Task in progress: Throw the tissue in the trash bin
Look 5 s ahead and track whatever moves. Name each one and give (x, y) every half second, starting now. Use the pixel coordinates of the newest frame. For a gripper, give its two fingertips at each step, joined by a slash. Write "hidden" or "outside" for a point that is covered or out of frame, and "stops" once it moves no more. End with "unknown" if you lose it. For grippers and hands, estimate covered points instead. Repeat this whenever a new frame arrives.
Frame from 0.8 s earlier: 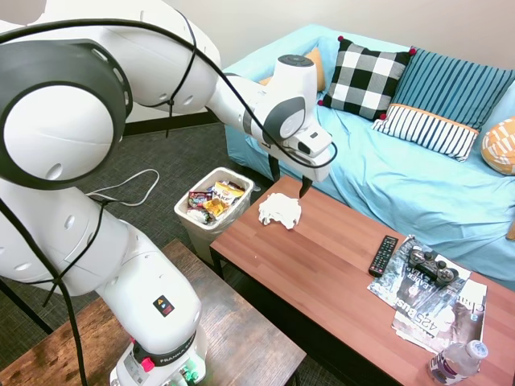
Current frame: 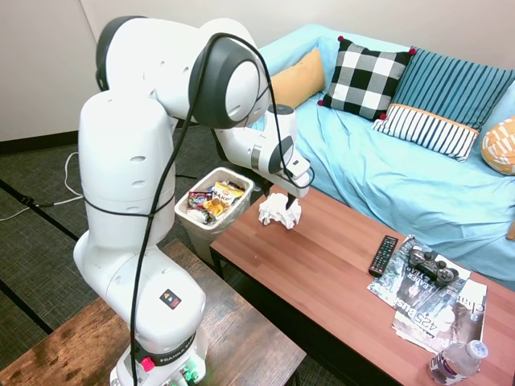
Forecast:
crumpled white tissue: (280, 211) (279, 211) (280, 212) (285, 212) (289, 212) (284, 202) (265, 192) (233, 188) (219, 189) (219, 192) (216, 194)
robot gripper with black fingers: (267, 197)/(287, 208) (266, 203)/(286, 215) (267, 206)/(284, 218) (271, 206)/(284, 215) (276, 207)/(283, 211) (270, 194)/(276, 198) (250, 183)/(257, 186) (217, 179)/(223, 181) (204, 181)/(210, 183) (206, 183)/(215, 185) (206, 182)/(218, 184)

